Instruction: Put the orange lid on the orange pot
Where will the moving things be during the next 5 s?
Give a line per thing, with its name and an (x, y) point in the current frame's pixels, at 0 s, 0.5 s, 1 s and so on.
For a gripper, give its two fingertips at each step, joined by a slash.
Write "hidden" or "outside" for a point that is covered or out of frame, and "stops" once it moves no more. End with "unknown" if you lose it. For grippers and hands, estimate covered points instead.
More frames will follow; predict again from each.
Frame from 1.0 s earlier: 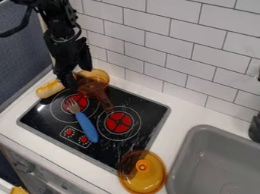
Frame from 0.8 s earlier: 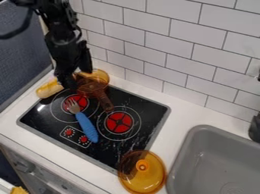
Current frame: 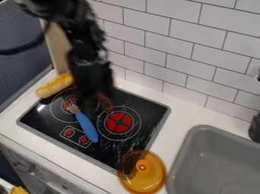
orange lid: (142, 172) (142, 172) (140, 177) (137, 182) (137, 183) (138, 183) (141, 182) (130, 162) (120, 120) (111, 106) (101, 92)
black robot gripper: (91, 118)/(110, 98) (123, 152)/(146, 135) (127, 174)/(154, 160) (127, 180)/(153, 166) (129, 185)/(156, 170) (132, 189)/(158, 175) (137, 186)/(154, 177) (126, 165)/(140, 156) (116, 122)/(128, 112) (107, 107)/(117, 98) (97, 91)/(106, 83)

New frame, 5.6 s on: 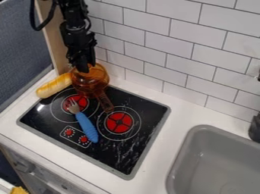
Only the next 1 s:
orange lid: (89, 75) (89, 82) (89, 84)
orange pot: (93, 86) (92, 89) (91, 91)
black robot gripper: (85, 73)/(93, 66) (85, 81)/(94, 72) (83, 83)/(94, 72)

